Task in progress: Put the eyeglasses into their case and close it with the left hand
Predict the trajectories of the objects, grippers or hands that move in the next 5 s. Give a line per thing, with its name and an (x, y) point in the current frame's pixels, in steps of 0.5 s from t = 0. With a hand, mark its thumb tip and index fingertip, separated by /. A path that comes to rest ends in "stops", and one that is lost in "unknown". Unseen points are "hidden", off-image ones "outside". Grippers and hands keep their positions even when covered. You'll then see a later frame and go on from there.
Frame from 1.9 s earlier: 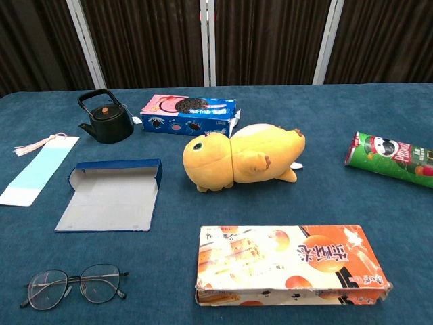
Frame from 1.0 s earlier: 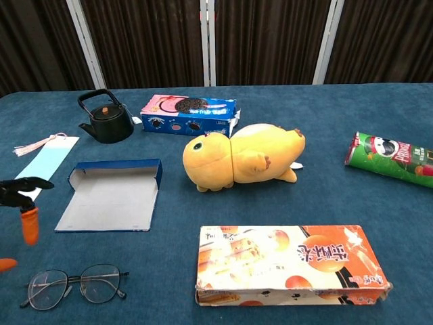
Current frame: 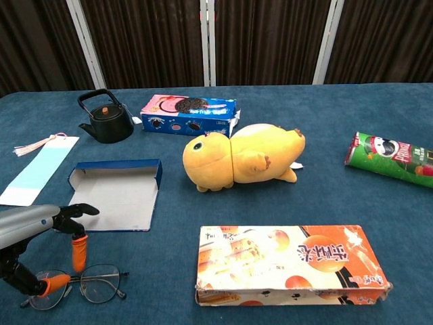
black wire-frame eyeglasses: (74, 286) (72, 288) (74, 276) (84, 223) (98, 192) (111, 185) (117, 184) (118, 183) (122, 179) (124, 176) (128, 174)
blue folding glasses case: (112, 194) (112, 194) (112, 194) (112, 194) (112, 194) (112, 194) (112, 194) (113, 193) (117, 189) (119, 187) (120, 186)
left robot hand: (70, 277)/(78, 272) (73, 281)/(77, 278) (73, 270)/(75, 269) (81, 221)/(82, 219) (95, 192)/(95, 189) (109, 183)/(110, 180) (111, 179)/(122, 136) (110, 190)/(126, 125) (121, 192)/(136, 128) (125, 180)/(138, 119) (130, 171)/(141, 113)

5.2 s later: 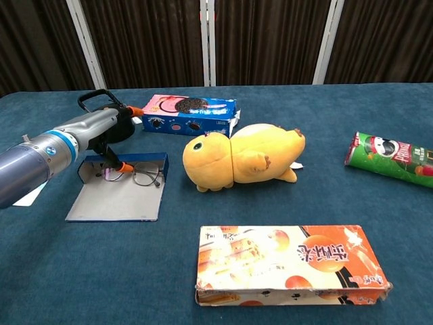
blue folding glasses case: (120, 186) (122, 186) (123, 186) (123, 186) (124, 184) (124, 184) (124, 184) (124, 184) (124, 184) (124, 184) (127, 177)
left robot hand: (133, 169)/(144, 113) (134, 176)/(147, 117) (132, 183)/(149, 123) (131, 168)/(146, 109) (125, 162)/(141, 102) (103, 191)/(122, 147) (102, 215)/(121, 184) (110, 222)/(130, 189) (112, 223)/(130, 191) (113, 222)/(128, 193) (111, 205)/(126, 188)

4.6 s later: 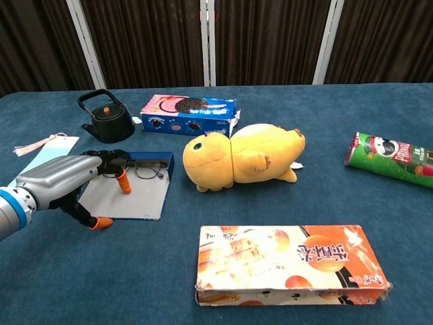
black wire-frame eyeglasses: (131, 169) (134, 164) (136, 161) (133, 168) (119, 194) (104, 206) hidden hidden hidden hidden hidden
blue folding glasses case: (124, 184) (128, 175) (131, 168) (129, 174) (115, 194) (103, 204) (108, 200) (109, 199) (108, 198) (106, 198) (104, 200)
left robot hand: (113, 221)/(128, 193) (110, 201)/(126, 187) (110, 187)/(125, 183) (112, 191)/(124, 187) (92, 190)/(101, 184) (85, 192)/(97, 186) (100, 194)/(124, 148) (97, 209)/(134, 151) (97, 215)/(129, 176) (97, 209)/(123, 174) (84, 192)/(124, 122)

